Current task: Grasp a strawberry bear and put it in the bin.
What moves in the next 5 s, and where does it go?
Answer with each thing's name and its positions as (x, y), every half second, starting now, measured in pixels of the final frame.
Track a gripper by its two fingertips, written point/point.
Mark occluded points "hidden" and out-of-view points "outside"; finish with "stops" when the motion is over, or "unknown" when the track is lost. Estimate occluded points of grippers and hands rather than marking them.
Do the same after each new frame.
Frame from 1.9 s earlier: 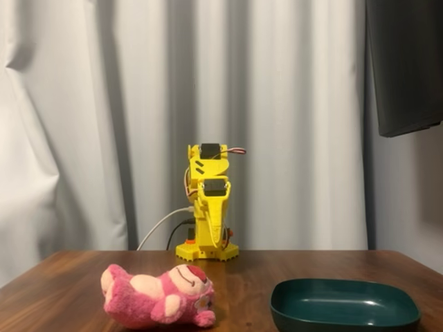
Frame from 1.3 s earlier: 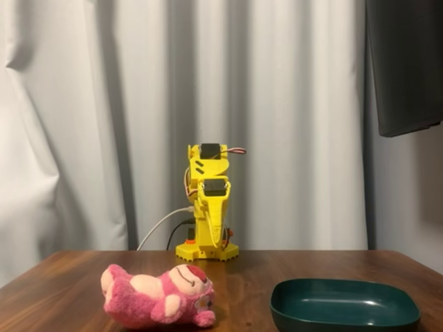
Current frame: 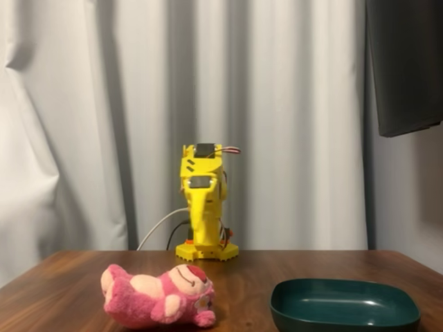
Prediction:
pink plush strawberry bear: (159, 298) (159, 298) (159, 298) (159, 298) (159, 298) (159, 298) (159, 299) (159, 298) (153, 299) (158, 281) (205, 248)
yellow robot gripper: (195, 230)/(197, 230) (196, 173)/(201, 205) (188, 174)/(197, 202) (164, 200)/(181, 219) (141, 226)/(165, 237) (158, 237)/(179, 242) (142, 273)/(169, 265) (155, 280)/(178, 271) (145, 304)/(166, 288) (150, 288)/(166, 278) (204, 250)/(208, 249)

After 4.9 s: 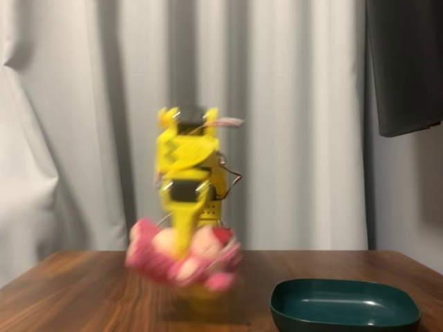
pink plush strawberry bear: (184, 255) (291, 222) (301, 199) (311, 179) (315, 192) (321, 264) (323, 293) stops
yellow robot gripper: (181, 258)/(188, 255) (300, 219)/(288, 222) (313, 194)/(298, 205) (325, 172)/(306, 192) (331, 167)/(306, 193) (329, 163)/(305, 195) (300, 159)/(281, 187) (252, 156)/(243, 172) (205, 154)/(206, 157) (209, 203)/(209, 204) (210, 240)/(210, 239)

